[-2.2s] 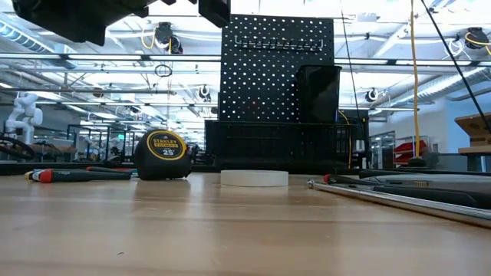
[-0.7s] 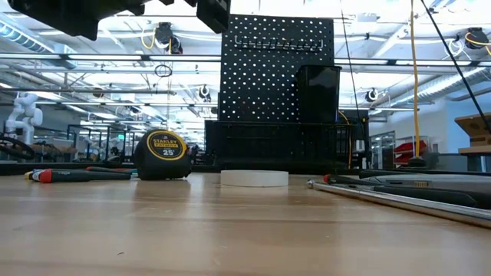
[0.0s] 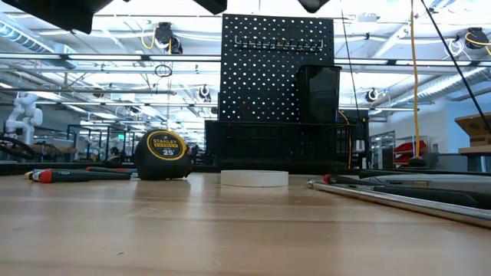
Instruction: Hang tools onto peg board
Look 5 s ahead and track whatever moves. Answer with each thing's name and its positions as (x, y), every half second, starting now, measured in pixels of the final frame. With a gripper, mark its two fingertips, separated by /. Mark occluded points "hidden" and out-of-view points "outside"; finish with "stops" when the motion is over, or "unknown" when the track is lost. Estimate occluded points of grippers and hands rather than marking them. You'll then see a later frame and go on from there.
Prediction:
large silver wrench: hidden (281, 9) (269, 12) (288, 12) (323, 16) (328, 32) hidden hidden hidden hidden hidden
robot's left gripper: outside outside outside outside (264, 46)/(265, 40) (254, 72)/(257, 69) (253, 74)/(256, 72) (254, 74)/(256, 70) (257, 68)/(257, 62) (277, 12)/outside (401, 28)/(411, 22)
robot's right gripper: outside (254, 4)/(254, 4) (239, 10)/(239, 10) outside (333, 19)/(333, 19) (322, 45)/(322, 45) (312, 68)/(315, 68) (317, 44)/(325, 48) (394, 74)/(391, 90) outside outside

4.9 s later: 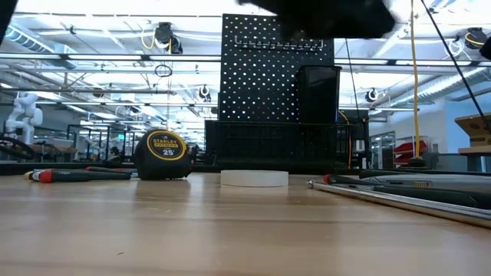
robot's left gripper: (388, 26)/(398, 20) (410, 122)/(421, 122) (394, 144)/(404, 146) (401, 150)/(410, 153) (403, 165)/(413, 168) (392, 173)/(401, 177) (393, 171)/(402, 174) (406, 162)/(416, 165) (402, 171)/(411, 174) (395, 188)/(404, 192) (392, 192)/(401, 196)
robot's right gripper: outside outside outside/(477, 149) outside/(478, 148) outside/(478, 148) outside/(477, 147) outside/(477, 148) outside/(477, 147) outside/(477, 147) outside/(475, 147) (470, 178)/(470, 185)

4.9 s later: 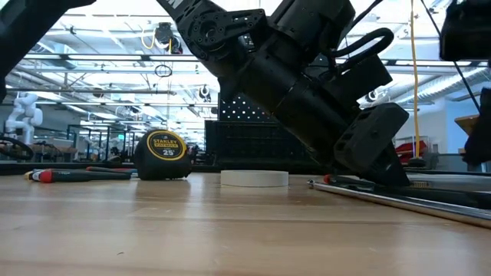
small silver wrench: hidden hidden hidden (456, 153) (405, 47) (367, 16) (336, 9) (316, 8) (311, 24) (309, 42) hidden
robot's left gripper: (393, 192)/(401, 196) (392, 194)/(401, 198) (397, 192)/(406, 195) (376, 107)/(383, 107) (284, 28)/(287, 22) (271, 39)/(274, 33) (271, 41)/(274, 35) (271, 43)/(274, 37) (271, 46)/(273, 41) stops
robot's right gripper: (470, 168)/(469, 176) (481, 232)/(484, 231) outside outside (394, 49)/(394, 49) (364, 18)/(364, 18) outside (310, 8)/(310, 8) (305, 33)/(305, 34) (305, 53)/(305, 53) (305, 64)/(309, 64)

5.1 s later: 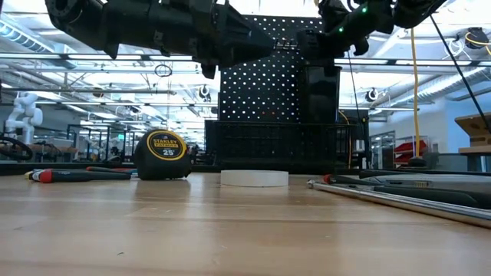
robot's left gripper: (270, 50)/(273, 44) (270, 51)/(273, 46) (274, 43)/(275, 36) (274, 39)/(274, 32) (273, 45)/(273, 38) (273, 43)/(272, 36) outside outside outside (100, 12)/outside (220, 20)/(213, 10)
robot's right gripper: (304, 63)/(310, 62) (309, 29)/(319, 31) outside/(308, 15) (484, 105)/(466, 125) (432, 156)/(425, 163) (364, 146)/(368, 154) (366, 121)/(367, 138) (370, 137)/(366, 157) (339, 84)/(336, 112) (340, 151)/(349, 162) (341, 172)/(347, 178)

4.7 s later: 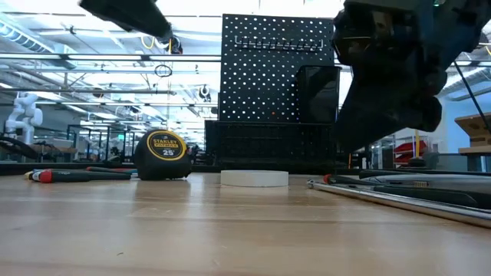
silver telescopic magnetic pickup tool: (407, 202) (407, 202) (407, 202) (402, 201) (394, 199) (384, 197) (377, 191) (372, 183) (366, 174) (364, 179) (365, 191)
black-handled needle-nose pliers: (414, 194) (414, 194) (414, 194) (414, 194) (410, 194) (406, 193) stops
robot's left gripper: (170, 25)/(157, 13) outside outside outside outside outside outside outside (257, 23)/(250, 12) (261, 115)/(255, 114) (263, 128)/(257, 128)
robot's right gripper: (335, 153)/(343, 161) (349, 192)/(355, 196) (356, 196)/(363, 201) (353, 211)/(359, 212) (369, 236)/(371, 231) (382, 251)/(382, 248) (381, 233)/(381, 232) (359, 184)/(359, 184) (353, 182)/(353, 182) (352, 181)/(351, 180) (414, 218)/(405, 209)

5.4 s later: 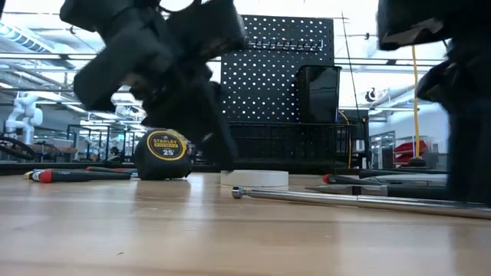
silver telescopic magnetic pickup tool: (366, 202) (365, 202) (363, 202) (361, 201) (357, 201) (357, 201) (354, 198) (356, 199) stops
robot's left gripper: (238, 165)/(233, 169) (215, 188)/(213, 192) (222, 201)/(222, 201) (220, 203)/(220, 204) (219, 204)/(219, 204) (219, 204)/(219, 204) (219, 204)/(218, 205) (220, 170)/(219, 171) (199, 161)/(197, 161) (212, 197)/(211, 198) (210, 210)/(209, 210)
robot's right gripper: outside/(469, 213) outside outside outside outside (488, 192)/(465, 184) (478, 230)/(456, 220) outside outside outside outside

